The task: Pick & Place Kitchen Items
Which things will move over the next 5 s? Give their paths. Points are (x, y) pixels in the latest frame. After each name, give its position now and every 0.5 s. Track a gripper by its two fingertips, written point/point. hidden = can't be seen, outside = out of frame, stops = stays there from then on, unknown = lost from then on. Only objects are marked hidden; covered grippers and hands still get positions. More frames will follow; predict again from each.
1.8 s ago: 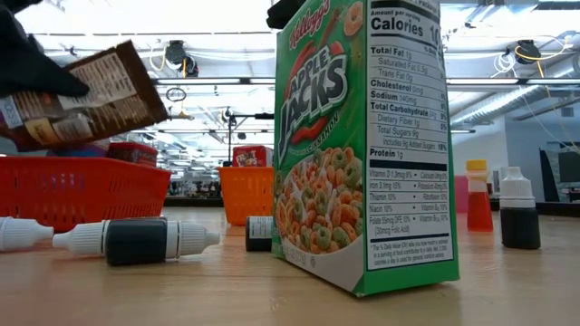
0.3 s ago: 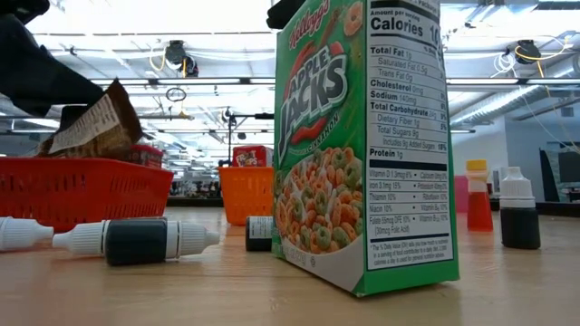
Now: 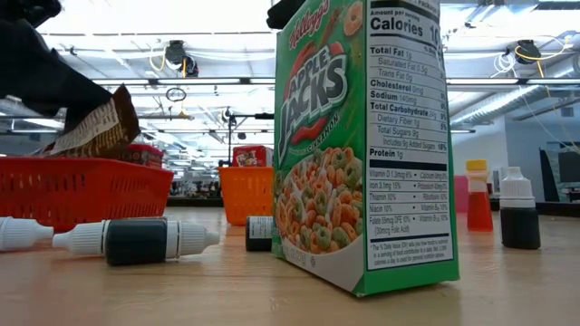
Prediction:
brown snack packet: (83, 136) (91, 126) (74, 112) (56, 123) (67, 127) (71, 129) stops
robot's left gripper: (114, 101)/(111, 98) (124, 91)/(124, 91) (95, 60)/(95, 60) (83, 57)/(73, 48) (109, 17)/outside (125, 21)/(113, 4) stops
robot's right gripper: (271, 22)/(270, 29) (271, 23)/(270, 30) (274, 30)/(274, 37) (274, 30)/(273, 37) (277, 34)/(276, 40) (331, 59)/(325, 67) (421, 123)/(411, 130) (409, 163)/(397, 168) (406, 181)/(393, 185) (405, 191)/(392, 195) (402, 215)/(391, 216)

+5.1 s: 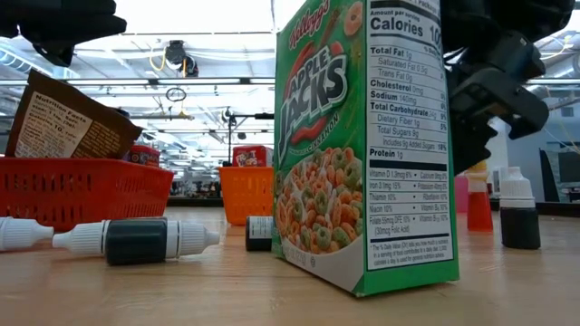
robot's left gripper: (125, 23)/(113, 6) (124, 23)/(113, 7) (125, 24)/(113, 7) (131, 28)/(122, 12) (134, 30)/(125, 14) (148, 40)/(144, 26) (172, 58)/(174, 47) (183, 61)/(185, 50) stops
robot's right gripper: (400, 214)/(390, 215) (386, 180)/(382, 182) (340, 89)/(339, 93) (312, 79)/(311, 84) (296, 86)/(295, 90) (289, 121)/(289, 125) (286, 120)/(284, 128) (324, 103)/(319, 112) (430, 115)/(414, 125) (488, 172)/(472, 177) (488, 195)/(476, 197)

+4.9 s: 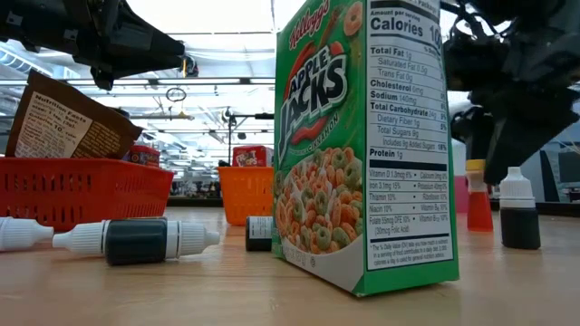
robot's right gripper: (489, 193)/(475, 196) (480, 194)/(479, 194) (435, 152)/(435, 153) (358, 99)/(358, 99) (326, 101)/(326, 101) (309, 116)/(309, 116) (309, 113)/(308, 117) (310, 112)/(307, 118) (356, 119)/(349, 125) (465, 116)/(441, 131) (510, 149)/(475, 167)

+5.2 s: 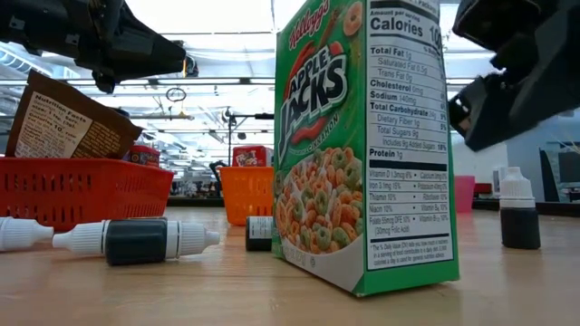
robot's left gripper: (184, 66)/(186, 55) (184, 66)/(186, 56) (184, 67)/(186, 56) (184, 67)/(186, 56) (184, 67)/(186, 56) (184, 67)/(186, 56) (184, 67)/(186, 57) (183, 69)/(185, 59) (185, 61)/(183, 49) (186, 47)/(183, 31) (186, 46)/(183, 31)
robot's right gripper: (516, 143)/(476, 163) (517, 200)/(479, 210) (509, 206)/(498, 208) (420, 149)/(414, 151) (322, 80)/(320, 83) (303, 105)/(302, 108) (297, 100)/(296, 106) (301, 85)/(296, 95) (385, 13)/(349, 50) outside/(388, 44) outside/(389, 51)

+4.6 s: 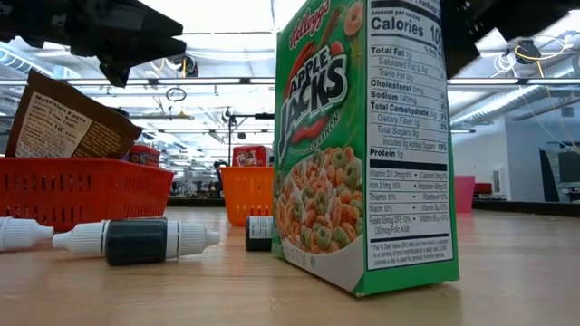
green Apple Jacks cereal box: (362, 138) (359, 137) (355, 137) (352, 137) (356, 136) (360, 136) (359, 134) (359, 128) (338, 102) (364, 58) (390, 13)
robot's left gripper: (186, 46)/(183, 31) (186, 47)/(183, 31) (179, 33)/(169, 11) (189, 23)/outside (267, 42)/(254, 12) (312, 98)/(304, 73) (316, 81)/(306, 52) (326, 57)/(317, 22) (331, 43)/(323, 5) (329, 46)/(321, 9) (326, 58)/(317, 24)
robot's right gripper: outside/(390, 51) outside/(374, 53) (414, 46)/(370, 104) (425, 55)/(377, 111) (528, 23)/(433, 101) (517, 58)/(434, 122) (472, 131)/(421, 157) (415, 105)/(385, 126) (394, 81)/(378, 97) (388, 89)/(388, 90) outside

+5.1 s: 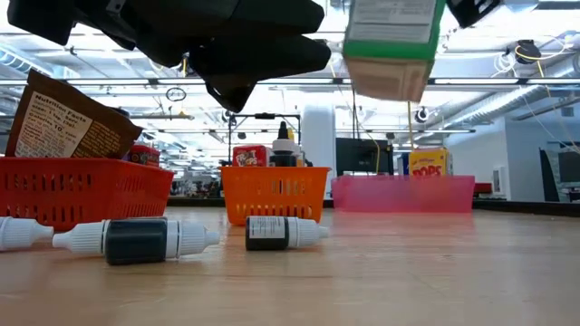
green Apple Jacks cereal box: (395, 5) (392, 31) (409, 72) (430, 117) (443, 140) (443, 157) (441, 169) (439, 176) stops
robot's left gripper: (325, 59)/(317, 26) (324, 61)/(316, 26) (324, 61)/(316, 26) (323, 59)/(314, 23) (323, 59)/(314, 23) (323, 59)/(314, 23) (323, 59)/(315, 24) (323, 59)/(315, 23) (323, 60)/(315, 24) (323, 60)/(315, 24) (297, 140)/(296, 126)
robot's right gripper: outside (418, 20)/(418, 20) (427, 75)/(427, 75) (449, 104)/(449, 104) (464, 129)/(464, 129) (462, 144)/(462, 144) (455, 152)/(459, 151) (445, 145)/(455, 144) (419, 121)/(427, 123) (431, 69)/(424, 83) (444, 64)/(433, 81)

